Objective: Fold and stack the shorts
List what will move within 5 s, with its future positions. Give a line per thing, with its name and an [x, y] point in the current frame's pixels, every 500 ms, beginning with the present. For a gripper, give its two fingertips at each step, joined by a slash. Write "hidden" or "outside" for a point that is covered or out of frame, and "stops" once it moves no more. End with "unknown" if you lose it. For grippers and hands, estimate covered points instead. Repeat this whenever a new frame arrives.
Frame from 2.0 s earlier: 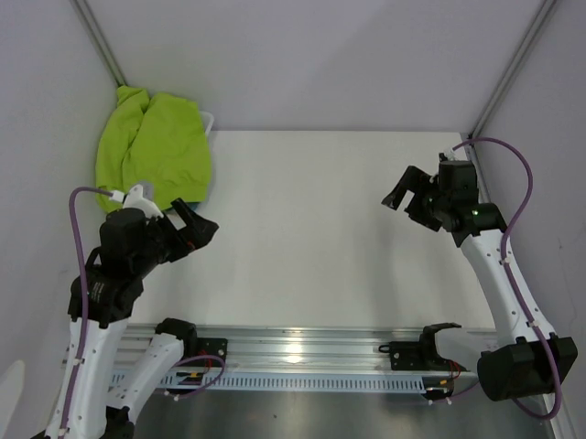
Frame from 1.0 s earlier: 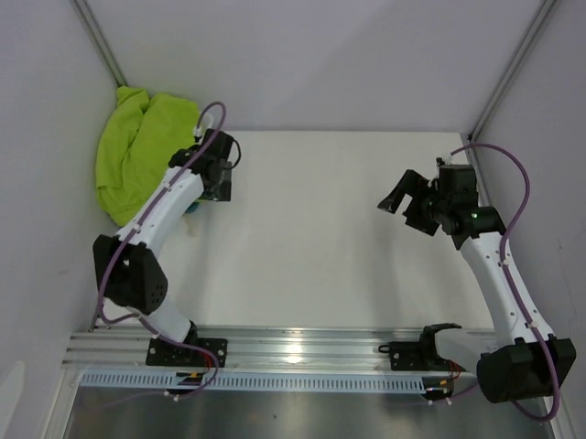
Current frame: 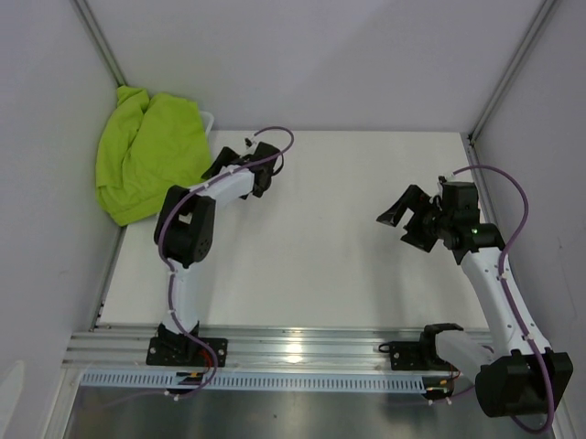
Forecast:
robot's left gripper: [203, 176]/[225, 189] [196, 174]/[214, 185] [199, 175]/[199, 175] [160, 96]/[160, 96] [169, 112]/[189, 106] [188, 177]/[218, 183] [184, 182]/[204, 189] [187, 176]/[189, 176] [182, 166]/[203, 167] [191, 176]/[218, 181] [194, 186]/[194, 186]
robot's right gripper: [379, 219]/[401, 236] [377, 224]/[399, 241] [373, 227]/[394, 245] [372, 225]/[393, 243] [370, 223]/[390, 240] [369, 226]/[389, 243] [368, 234]/[389, 251] stops

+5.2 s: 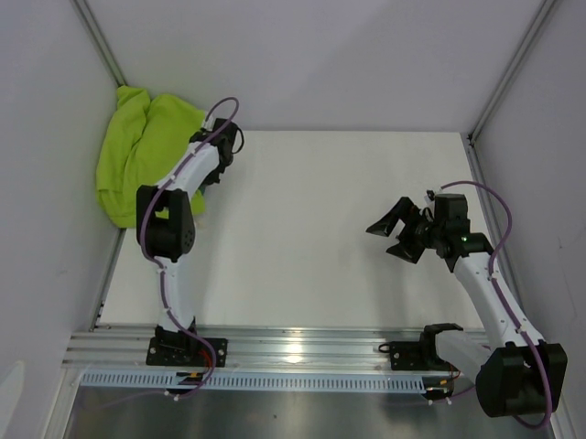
lime green shorts: [153, 158] [147, 151] [186, 156] [266, 187] [315, 172] [295, 187] [299, 183] [296, 182] [290, 184] [292, 179] [293, 188]
robot's left gripper: [193, 185]/[193, 185] [167, 140]/[167, 140] [141, 65]/[141, 65] [267, 102]/[267, 102] [305, 86]/[305, 86] [308, 94]/[308, 94] [305, 100]/[305, 100] [301, 95]/[301, 95] [295, 92]/[295, 92] [293, 89]/[293, 89] [283, 94]/[283, 94]
robot's right gripper: [368, 230]/[386, 248] [368, 230]/[386, 249] [367, 225]/[385, 243] [367, 210]/[385, 225] [368, 205]/[391, 205] [361, 190]/[380, 183] [340, 221]/[353, 208] [351, 226]/[371, 217] [335, 241]/[352, 231] [328, 236]/[338, 231] [336, 229]/[336, 229]

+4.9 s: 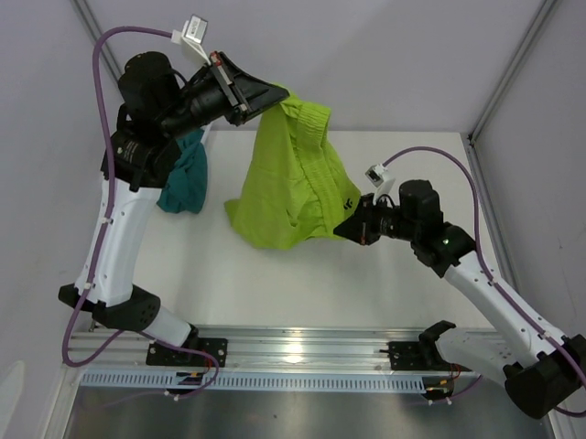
lime green shorts: [290, 180] [305, 226] [309, 238] [312, 258] [312, 261] [312, 261] [312, 261] [312, 261] [307, 262] [305, 261] [299, 257]
robot's left gripper: [287, 91]/[287, 91] [279, 194]/[279, 194] [278, 202]/[278, 202] [278, 219]/[292, 207] [289, 190]/[318, 178] [296, 223]/[326, 225] [301, 228]/[325, 231] [305, 232]/[328, 235] [299, 235]/[311, 238] [294, 226]/[302, 228] [273, 228]/[277, 226]
robot's right gripper: [335, 230]/[335, 230] [351, 258]/[351, 258] [340, 297]/[340, 297] [349, 341]/[349, 341] [343, 346]/[343, 346] [344, 343]/[344, 343] [343, 343]/[343, 343] [340, 344]/[340, 344] [339, 342]/[339, 342] [340, 339]/[340, 339] [347, 324]/[347, 324]

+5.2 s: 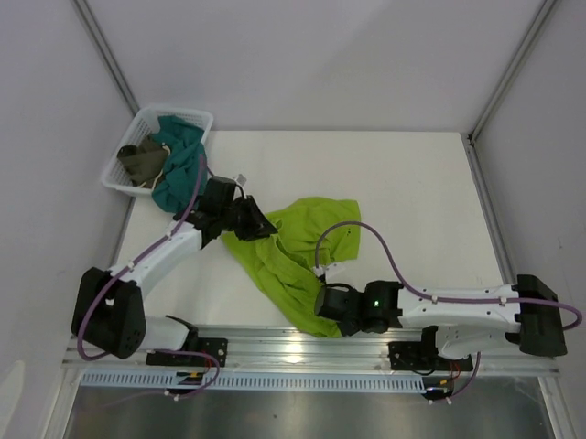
lime green shorts: [298, 256] [295, 248] [293, 245] [293, 245] [293, 245] [293, 245] [293, 245] [293, 245] [292, 241] [289, 217] [311, 131]
robot's left gripper: [273, 232]/[276, 230] [246, 228]/[247, 227] [237, 262]/[241, 246] [230, 240]/[237, 220] [211, 256]/[230, 233] [211, 267]/[232, 246] [225, 260]/[248, 241] [230, 255]/[247, 243] [240, 249]/[240, 249] [247, 159]/[247, 159] [228, 69]/[228, 69]
robot's right gripper: [344, 323]/[344, 323] [337, 311]/[337, 311] [342, 310]/[342, 310] [342, 310]/[342, 310] [340, 310]/[340, 310] [339, 311]/[339, 311] [340, 311]/[340, 311] [340, 310]/[340, 310] [341, 309]/[341, 309] [350, 230]/[350, 230] [360, 103]/[360, 103]

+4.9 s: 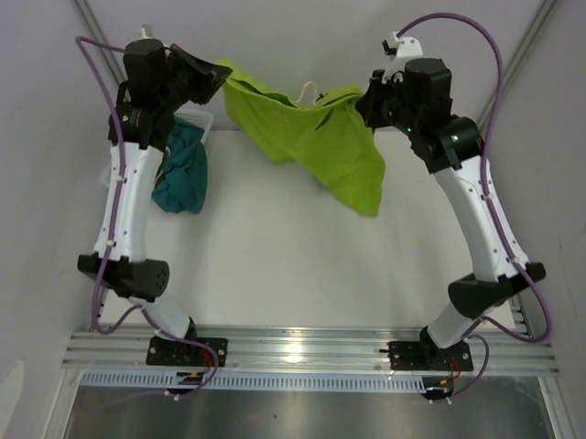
lime green shorts: [313, 133] [295, 157] [278, 187] [314, 131] [317, 152] [320, 224] [321, 244] [316, 258] stops
robot's left gripper: [230, 69]/[230, 69] [158, 107]/[158, 107] [197, 86]/[197, 86] [233, 35]/[233, 35] [242, 164]/[242, 164] [238, 255]/[238, 255] [227, 281]/[241, 267] [208, 243]/[229, 228] [241, 206]/[262, 192] [272, 164]/[289, 150] [275, 171]/[293, 157]
robot's right gripper: [360, 105]/[360, 105] [410, 97]/[410, 97] [384, 90]/[384, 90] [390, 48]/[390, 48] [387, 171]/[387, 171] [368, 284]/[368, 284] [370, 313]/[387, 309] [359, 287]/[391, 288] [383, 232]/[401, 247] [397, 215]/[400, 217] [399, 219]/[400, 220]

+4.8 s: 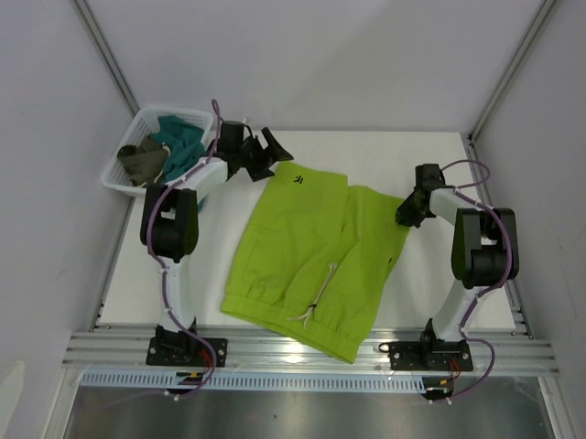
lime green shorts: [316, 258] [316, 255] [316, 255] [316, 255] [316, 255] [320, 254] [329, 253] [334, 253] stops
robot's left gripper: [275, 173]/[293, 158] [264, 157]/[286, 147] [267, 179]/[291, 175] [268, 185]/[283, 185] [264, 186]/[282, 189] [260, 188]/[268, 191] [259, 188]/[266, 190] [252, 190]/[269, 195] [238, 167]/[266, 164] [225, 266]/[253, 258] [240, 299]/[266, 294]
robot's right gripper: [398, 221]/[399, 221] [400, 215]/[401, 216] [400, 214]/[401, 215] [400, 215]/[401, 216] [400, 215]/[401, 216] [410, 217]/[410, 217] [428, 228]/[428, 228] [435, 224]/[445, 233] [387, 187]/[403, 195] [329, 198]/[344, 202] [320, 201]/[333, 205]

